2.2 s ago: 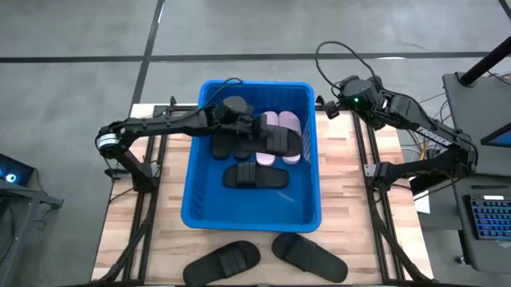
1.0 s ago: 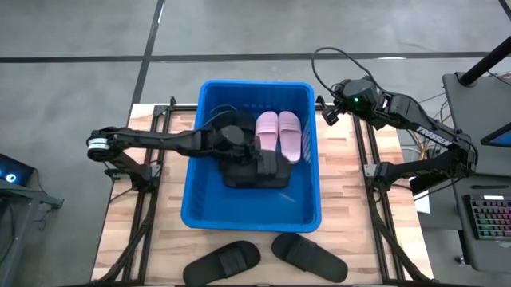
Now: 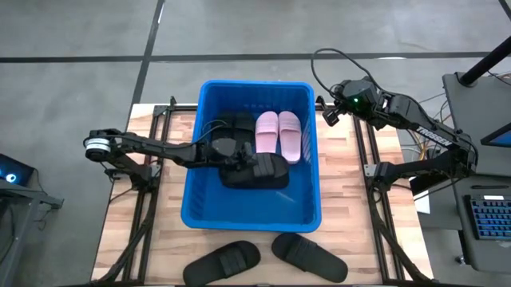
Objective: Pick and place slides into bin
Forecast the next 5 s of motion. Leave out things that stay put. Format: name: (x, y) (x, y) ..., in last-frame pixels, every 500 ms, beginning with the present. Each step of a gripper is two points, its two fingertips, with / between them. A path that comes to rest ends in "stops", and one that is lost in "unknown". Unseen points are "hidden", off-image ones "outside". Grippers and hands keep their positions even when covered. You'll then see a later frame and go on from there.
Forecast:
robot's left gripper: (256, 162)/(256, 162) (253, 169)/(258, 165) (252, 170)/(258, 166) (253, 167)/(257, 162) (248, 151)/(249, 147) (246, 128)/(242, 133) (228, 126)/(227, 126) (193, 122)/(192, 123) (194, 127)/(194, 128) (209, 130)/(208, 131) (216, 132)/(216, 133)
robot's right gripper: (333, 95)/(333, 95) (333, 96)/(334, 96) (334, 96)/(334, 96) (334, 96)/(334, 96) (334, 96)/(334, 96) (329, 101)/(329, 101) (302, 109)/(303, 109) (296, 136)/(296, 136) (311, 192)/(311, 192) (309, 250)/(311, 249) (303, 272)/(310, 269)

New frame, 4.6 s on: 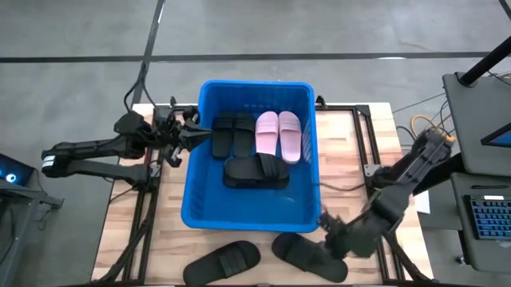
black slide sandal: (310, 257) (310, 257) (310, 257) (310, 257) (308, 258) (305, 259) (303, 258) (300, 254) (287, 228) (277, 208) (267, 183)
robot's left gripper: (211, 131)/(211, 132) (217, 132)/(216, 133) (215, 132)/(215, 132) (216, 132)/(216, 133) (217, 132)/(217, 133) (217, 132)/(216, 133) (217, 132)/(216, 133) (217, 132)/(216, 133) (215, 132)/(215, 133) (197, 128)/(197, 128) (193, 134)/(193, 135)
robot's right gripper: (309, 262)/(312, 260) (304, 271)/(312, 268) (309, 261)/(316, 260) (303, 259)/(310, 258) (294, 260)/(301, 259) (293, 261)/(294, 260) (294, 263)/(294, 263) (297, 262)/(297, 262) (281, 233)/(281, 233) (276, 214)/(276, 214) (263, 191)/(263, 191)

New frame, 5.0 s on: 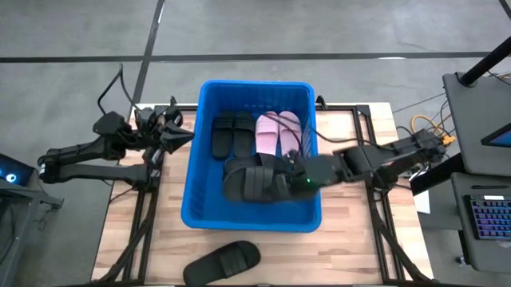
black slide sandal: (267, 183) (262, 183) (258, 194) (257, 197) (257, 201) (258, 203) (254, 204) stops
robot's left gripper: (193, 134)/(193, 135) (181, 136)/(181, 136) (172, 130)/(172, 131) (176, 131)/(176, 132) (179, 130)/(179, 131) (178, 130)/(178, 131) (179, 129)/(179, 129) (180, 129)/(180, 130) (181, 130)/(181, 130) (182, 130)/(182, 131) (177, 132)/(177, 132)
robot's right gripper: (263, 191)/(263, 191) (254, 186)/(254, 186) (248, 199)/(248, 199) (244, 200)/(244, 200) (245, 204)/(245, 204) (248, 203)/(248, 203) (244, 202)/(248, 202) (241, 202)/(249, 204) (228, 188)/(233, 185) (225, 165)/(225, 151) (276, 149)/(276, 137)

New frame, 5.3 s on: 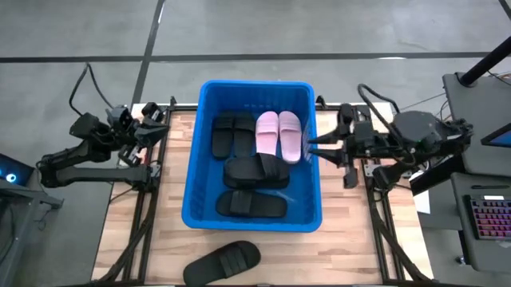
robot's left gripper: (183, 129)/(183, 130) (199, 127)/(198, 128) (231, 124)/(225, 131) (260, 168)/(257, 170) (251, 218)/(252, 220) (213, 260)/(220, 263) (208, 276)/(218, 279) (218, 272)/(227, 274) (222, 272)/(230, 274) (235, 272)/(243, 274) (239, 273)/(239, 273)
robot's right gripper: (307, 148)/(307, 141) (336, 149)/(335, 147) (335, 155)/(334, 153) (335, 155)/(334, 153) (335, 155)/(334, 153) (330, 159)/(329, 157) stops

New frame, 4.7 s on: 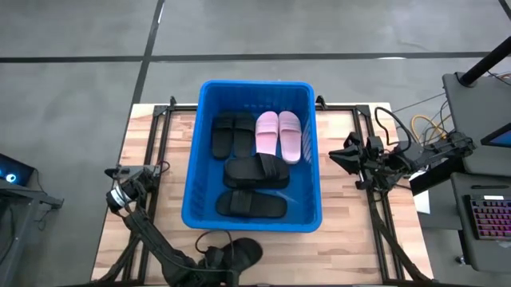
black slide sandal: (226, 261) (225, 260) (228, 253) (237, 237) (250, 218) (255, 204) (249, 197) (249, 197) (246, 199) stops
robot's left gripper: (236, 272)/(241, 273) (237, 277)/(237, 277) (232, 266)/(232, 266) (228, 261)/(228, 261) (245, 241)/(245, 241) (252, 216)/(252, 216) (251, 204)/(251, 204) (250, 207)/(250, 207) (247, 209)/(247, 209) stops
robot's right gripper: (329, 156)/(328, 154) (329, 156)/(328, 154) (329, 156)/(328, 154) (329, 156)/(328, 154) (331, 152)/(330, 150) (337, 146)/(336, 144) (349, 133)/(348, 131) (351, 126)/(351, 124) stops

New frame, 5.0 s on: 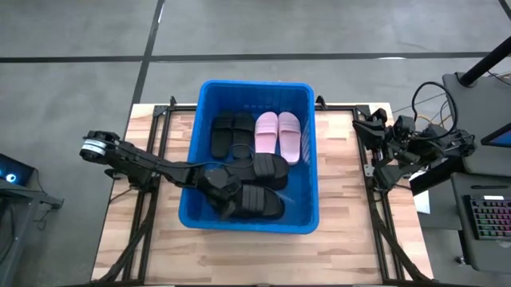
robot's left gripper: (245, 210)/(246, 211) (244, 212)/(245, 218) (240, 217)/(241, 222) (237, 216)/(240, 218) (231, 216)/(236, 218) (227, 210)/(231, 211) (235, 201)/(233, 201) (258, 160)/(256, 167) (251, 142)/(251, 142) (209, 138)/(209, 138) (188, 140)/(188, 140)
robot's right gripper: (352, 124)/(352, 122) (352, 124)/(352, 122) (352, 124)/(352, 122) (352, 125)/(351, 123) (351, 125)/(351, 123) (351, 125)/(351, 123) (351, 125)/(351, 123) (351, 125)/(351, 123) (350, 126)/(350, 124) (346, 128)/(346, 126) (340, 125)/(341, 123)

